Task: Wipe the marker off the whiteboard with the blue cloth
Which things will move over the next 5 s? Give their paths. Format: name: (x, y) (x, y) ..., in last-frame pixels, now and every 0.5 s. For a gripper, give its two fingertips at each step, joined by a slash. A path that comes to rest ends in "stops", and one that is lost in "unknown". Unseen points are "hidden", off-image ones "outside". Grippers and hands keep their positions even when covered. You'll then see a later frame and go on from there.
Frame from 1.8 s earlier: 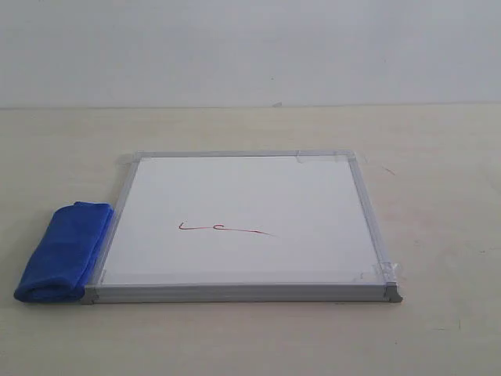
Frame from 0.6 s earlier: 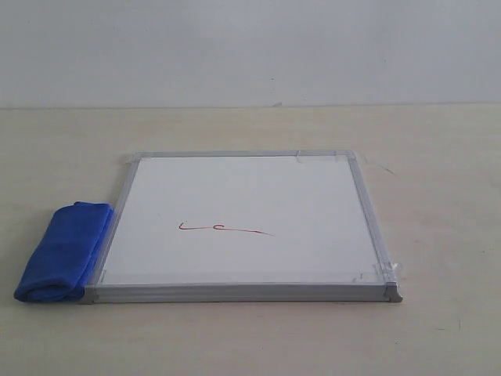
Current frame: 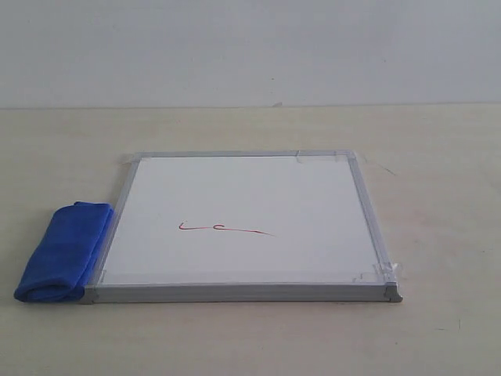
robot's left gripper: outside outside outside outside (30, 216)/(41, 216) (34, 261)/(100, 252) (42, 252)/(106, 245) (55, 256)/(117, 256) (57, 258)/(117, 259) (57, 260)/(110, 262) (73, 268)/(95, 269)

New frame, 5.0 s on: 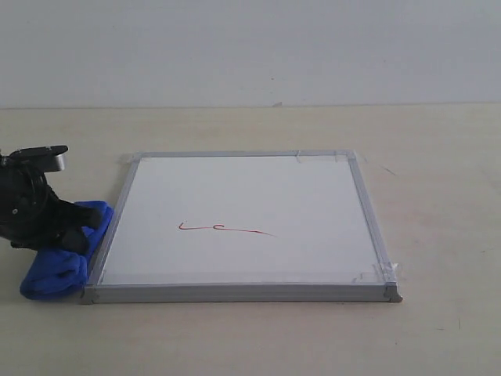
blue cloth: (67, 251) (86, 224) (104, 197) (134, 194) (170, 207) (219, 226) (175, 211) (167, 203) (217, 222) (216, 223) (238, 235)
robot's left gripper: (73, 268)/(95, 269) (80, 241)/(93, 241) (108, 181)/(119, 185) (159, 216)/(168, 221) (189, 227)/(198, 233) (233, 248)/(241, 257) (154, 222)/(164, 225) (202, 238)/(211, 243) (227, 245)/(236, 252) (209, 235)/(219, 239) (281, 291)/(290, 300)

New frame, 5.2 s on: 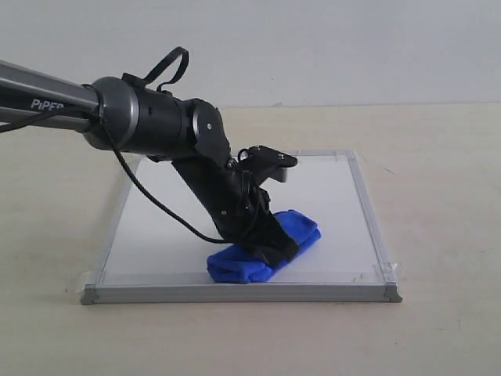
blue cloth: (264, 248) (199, 213) (256, 239) (253, 240) (242, 228) (249, 215) (272, 247) (209, 224) (283, 246) (326, 217) (369, 189)
robot's left gripper: (278, 288)/(287, 296) (213, 246)/(223, 249) (271, 275)/(279, 284) (256, 258)/(265, 263) (280, 272)/(289, 279) (259, 232)/(268, 236) (291, 279)/(300, 288) (215, 238)/(224, 243) (287, 284)/(296, 293) (300, 211)/(311, 210) (411, 185)/(426, 181)

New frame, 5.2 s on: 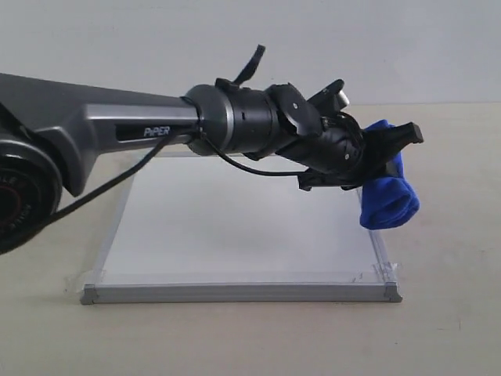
blue cloth: (387, 178) (389, 195) (393, 207) (398, 216) (402, 223) stops
robot's left gripper: (414, 204)/(428, 199) (417, 232)/(431, 229) (427, 238)/(442, 235) (417, 244)/(454, 236) (420, 244)/(465, 233) (370, 243)/(414, 238) (294, 198)/(298, 199) (151, 256)/(154, 257) (130, 253)/(134, 254) (19, 157)/(22, 157) outside

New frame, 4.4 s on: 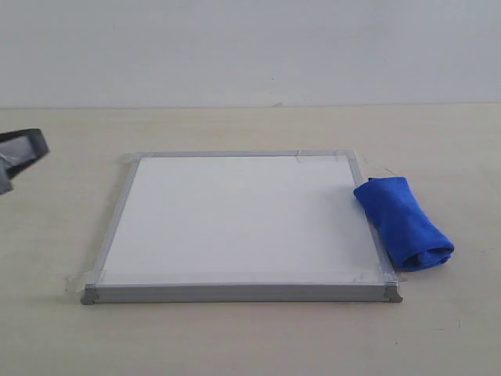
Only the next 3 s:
robot's left gripper: (57, 163)/(60, 163) outside outside outside outside stops

